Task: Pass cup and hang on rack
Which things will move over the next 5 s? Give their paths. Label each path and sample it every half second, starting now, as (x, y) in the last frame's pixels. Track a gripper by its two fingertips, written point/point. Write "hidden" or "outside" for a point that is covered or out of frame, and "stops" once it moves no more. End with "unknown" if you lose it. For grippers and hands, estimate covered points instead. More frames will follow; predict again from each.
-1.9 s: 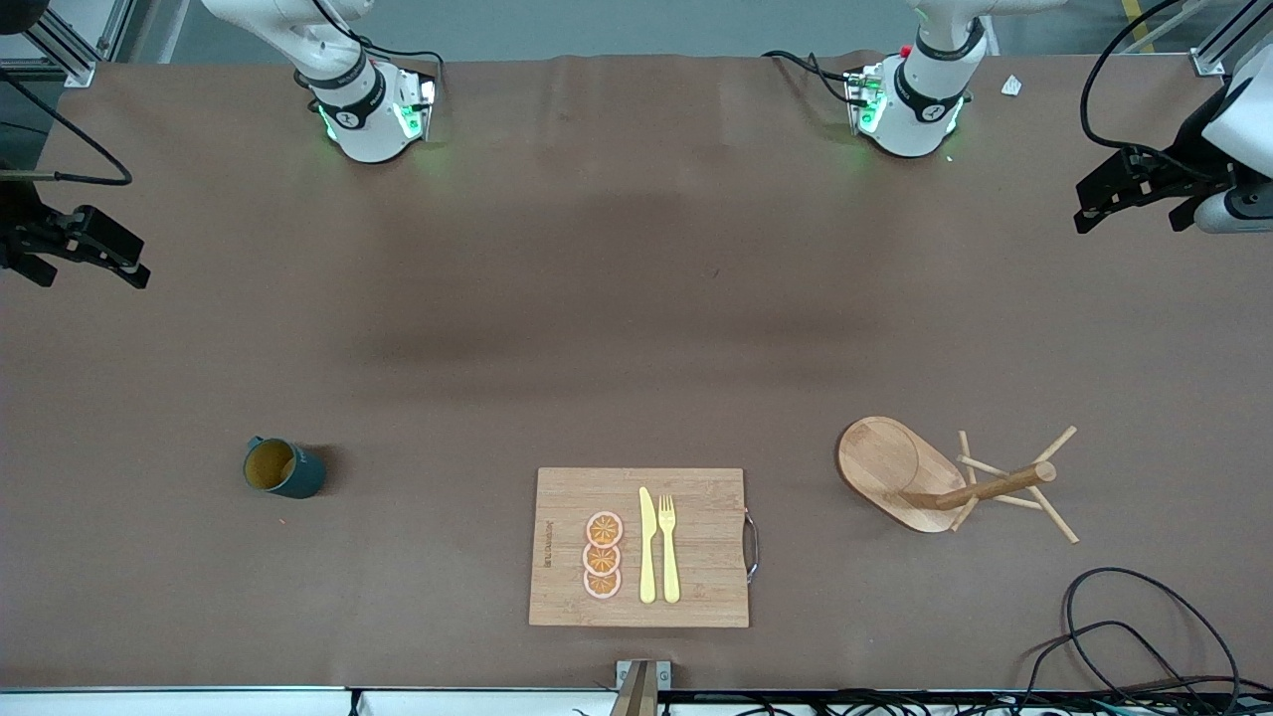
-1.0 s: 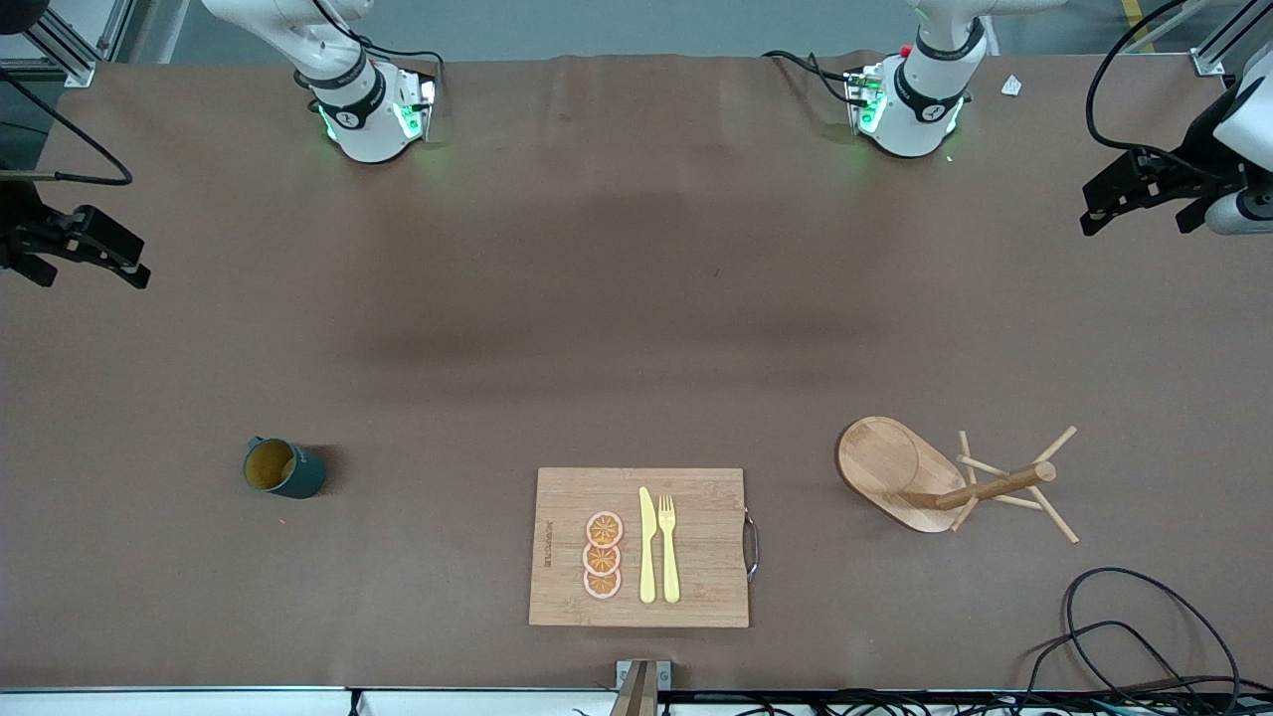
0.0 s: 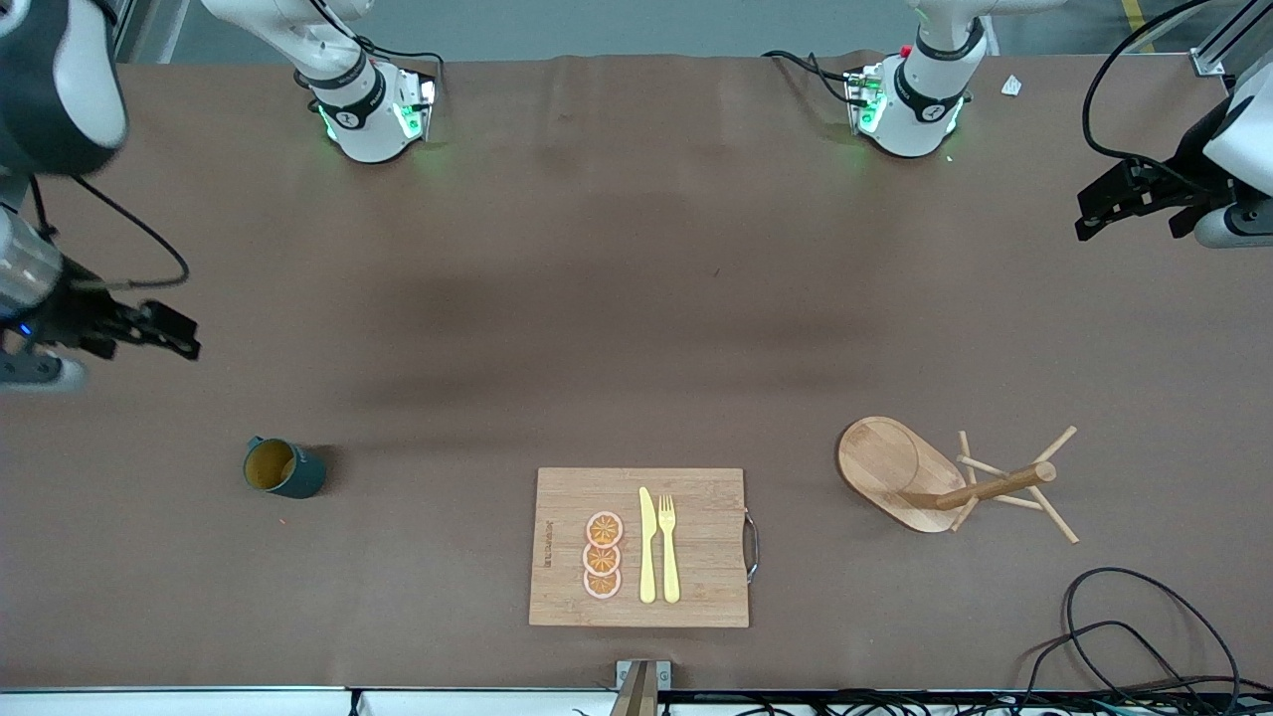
dark teal mug: (284, 467) (284, 467) (284, 467) (305, 468) (352, 470) (442, 455) (630, 385) (705, 352) (712, 354) stops
robot's left gripper: (1081, 234)/(1168, 231) (1094, 234)/(1181, 230) (1094, 234)/(1181, 230) (1094, 234)/(1180, 230) (1093, 233)/(1179, 228) (1094, 232)/(1181, 227) (1093, 229)/(1179, 224) (1093, 229)/(1179, 224) (1103, 230)/(1189, 224) (1107, 229)/(1193, 223) (1084, 230)/(1170, 227)
robot's right gripper: (115, 352)/(193, 353) (209, 438)/(273, 438) (255, 465)/(312, 466) (285, 466)/(305, 466) (298, 476)/(300, 476) (461, 443)/(464, 443) (640, 376)/(644, 376) (718, 340)/(723, 340) (712, 341)/(727, 342) (639, 376)/(696, 386) (414, 461)/(484, 465)

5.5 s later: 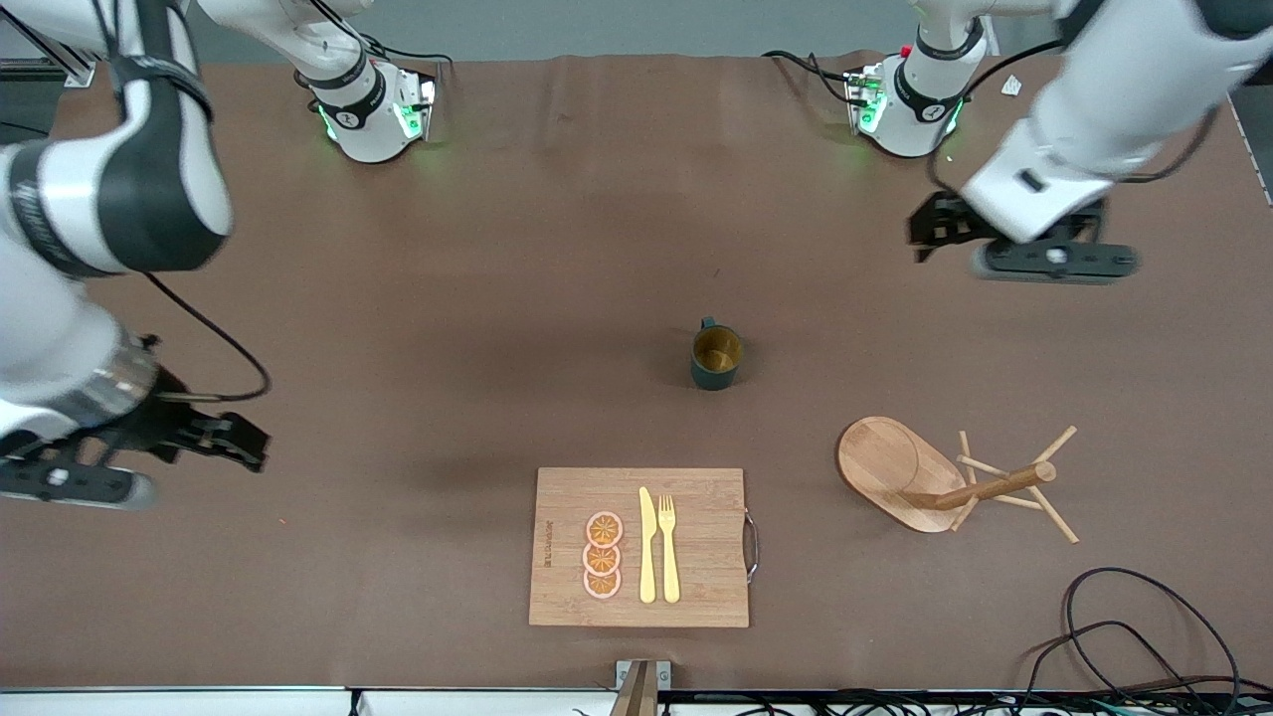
dark teal mug: (716, 356) (716, 356) (716, 356) (716, 356) (716, 356) (716, 356) (716, 356) (716, 356) (715, 360) (707, 371) (699, 389)
robot's left gripper: (924, 256)/(1004, 260) (768, 258)/(837, 253) (724, 267)/(784, 254) (711, 271)/(765, 251) (703, 290)/(752, 270) (693, 310)/(734, 296) (688, 323)/(731, 314) (699, 333)/(740, 325) (704, 340)/(724, 336) (693, 353)/(704, 351) (676, 368)/(686, 364)
robot's right gripper: (177, 455)/(256, 464) (37, 372)/(123, 382) (23, 303)/(110, 315) (25, 269)/(113, 280) stops

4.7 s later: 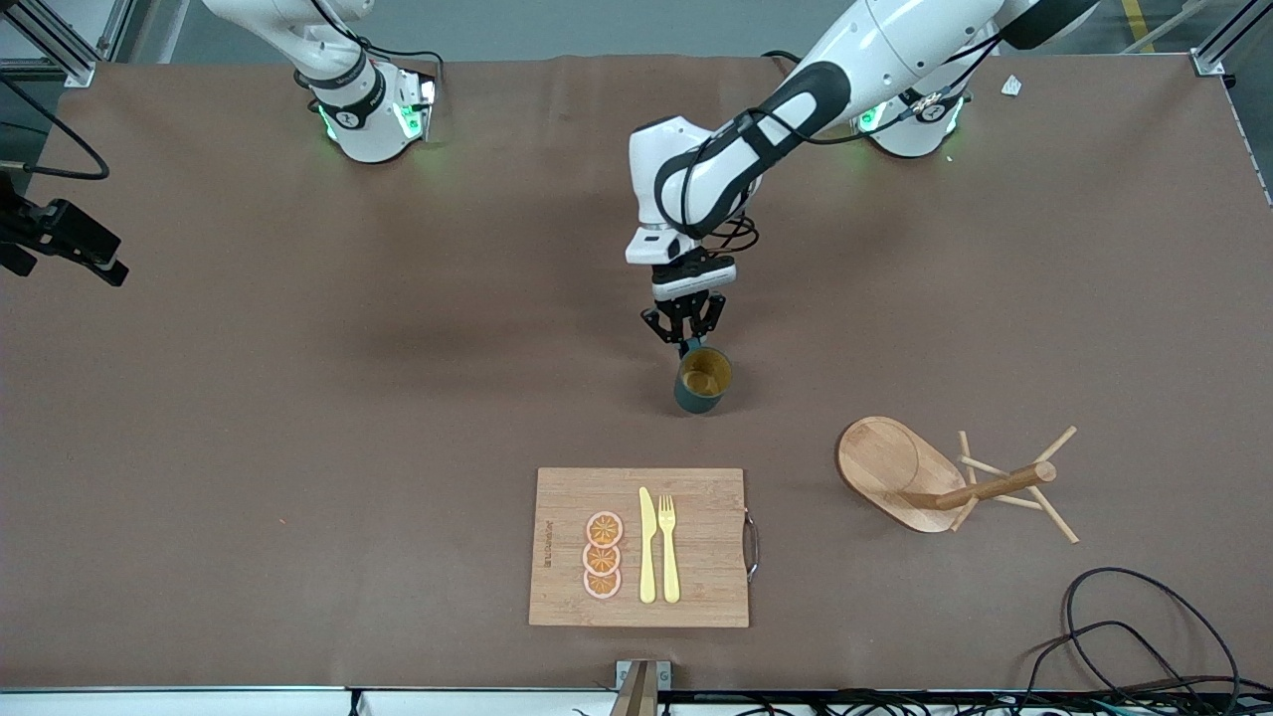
dark teal mug: (702, 378) (697, 399) (713, 424) (746, 446) (783, 454) (823, 452) (867, 442) (896, 434) (921, 439) (946, 444) (965, 451)
robot's left gripper: (685, 360)/(697, 357) (670, 381)/(680, 375) (676, 401)/(686, 393) (719, 423)/(731, 415) (762, 430)/(774, 421) (800, 429)/(808, 418) (856, 428)/(860, 415) (904, 408)/(907, 396) (923, 419)/(924, 406) (957, 433)/(957, 419) (972, 441)/(971, 427)

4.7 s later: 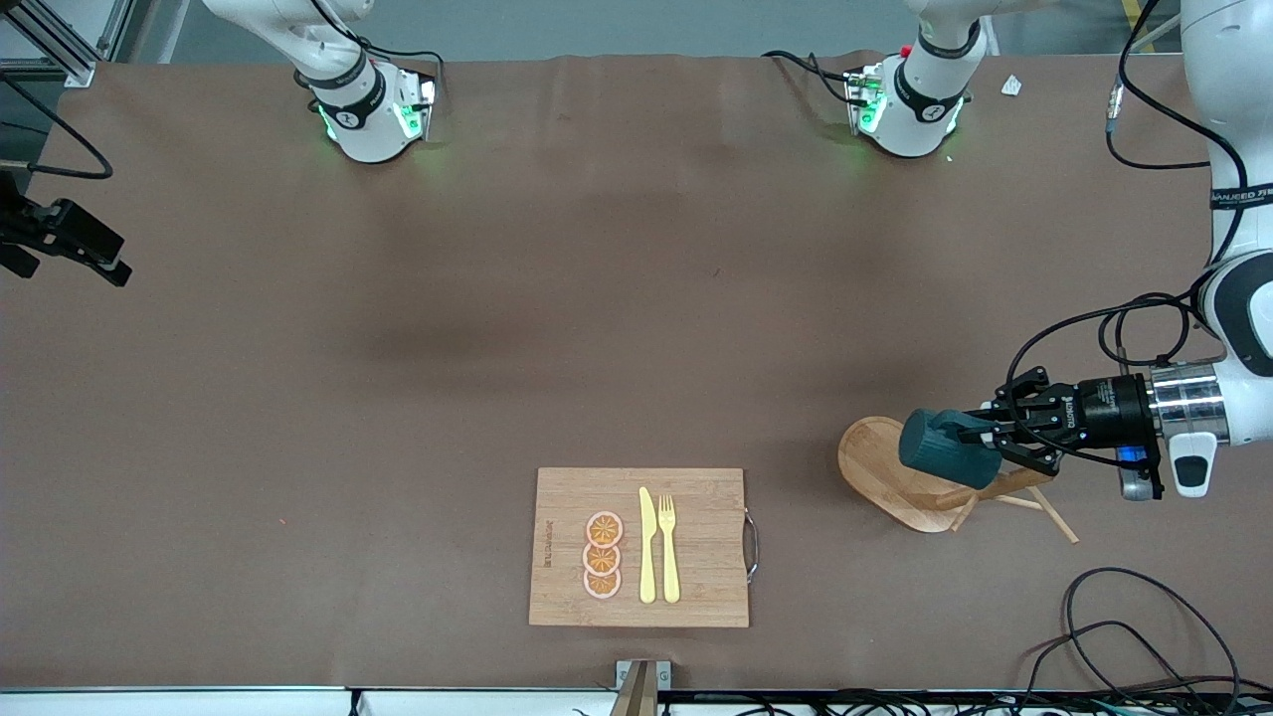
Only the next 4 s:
robot's left gripper: (960, 437)/(960, 423) (984, 443)/(983, 429) (980, 444)/(979, 430) (993, 465)/(987, 423) (1027, 444)/(1028, 386) (1033, 350)/(1079, 313) (1081, 297)/(1160, 286) (1080, 236)/(1164, 229) (1060, 235)/(1143, 229)

